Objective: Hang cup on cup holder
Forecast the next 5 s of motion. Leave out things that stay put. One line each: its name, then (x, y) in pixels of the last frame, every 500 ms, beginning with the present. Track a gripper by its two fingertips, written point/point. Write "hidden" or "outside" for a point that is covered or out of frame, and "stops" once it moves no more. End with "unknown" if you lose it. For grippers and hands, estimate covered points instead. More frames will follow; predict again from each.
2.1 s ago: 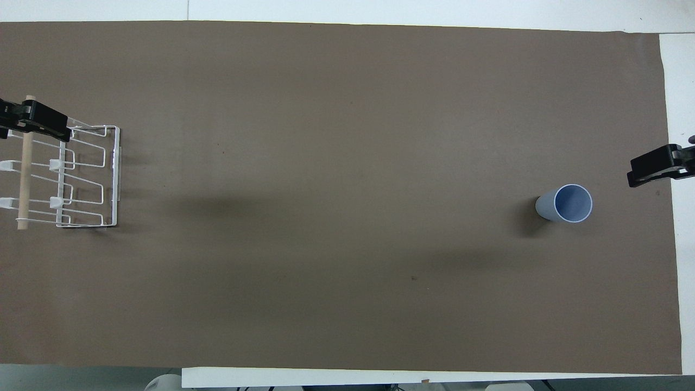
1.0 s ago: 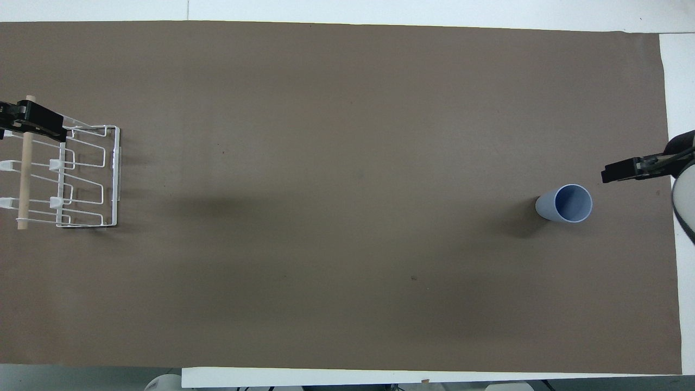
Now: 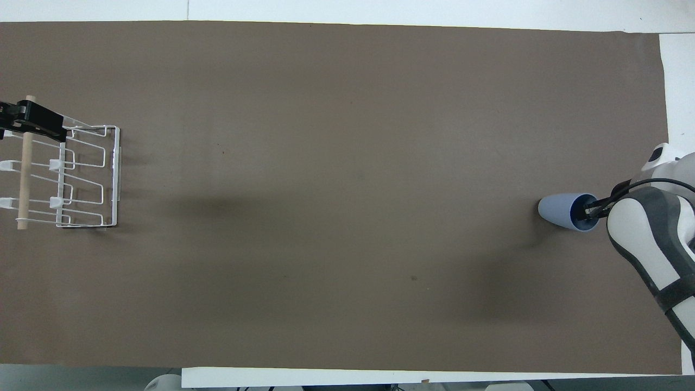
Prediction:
light blue cup: (568, 211) (563, 206) (463, 197) (377, 199) (315, 204) (300, 206) (298, 206) (300, 204) (232, 187) hidden hidden
robot's left gripper: (59, 135)/(1, 133) (65, 136)/(7, 133) (88, 136)/(35, 155) (166, 129)/(134, 181) (251, 129)/(240, 190) (282, 171)/(272, 228) (295, 176)/(287, 224) (297, 180)/(289, 221) (249, 170)/(241, 208) (106, 126)/(89, 162) (27, 69)/(5, 108)
robot's right gripper: (592, 214)/(576, 217) (578, 205)/(575, 205) (472, 201)/(470, 201) (379, 207)/(378, 206) (316, 218)/(315, 216) (309, 218)/(307, 217) (310, 217)/(308, 215) (312, 216)/(309, 213) (392, 184)/(369, 168) (549, 165)/(507, 161) outside/(644, 159)

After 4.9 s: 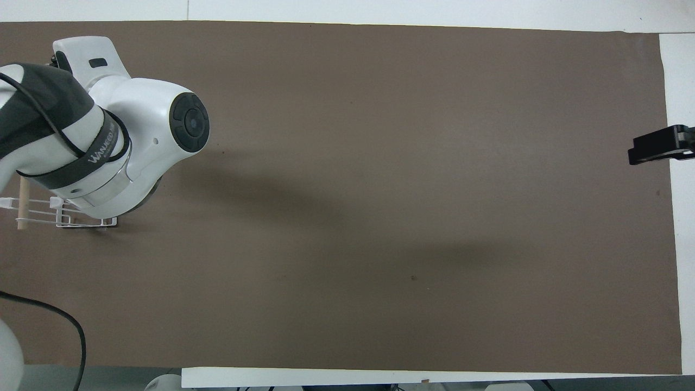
light blue cup: hidden (18, 83) (21, 95) (31, 113) (59, 127) (77, 134) hidden hidden (78, 135) stops
robot's left gripper: (29, 74)/(7, 112) (19, 65)/(1, 102) (17, 80)/(3, 117) (30, 96)/(18, 133) (53, 110)/(43, 144) (42, 82)/(32, 128) (6, 83)/outside (27, 94)/(2, 137) (87, 99)/(72, 143) (95, 128)/(60, 169) (60, 171)/outside
robot's right gripper: outside/(634, 158) (691, 166)/(626, 169) (693, 173)/(629, 175) (693, 183)/(629, 185) stops

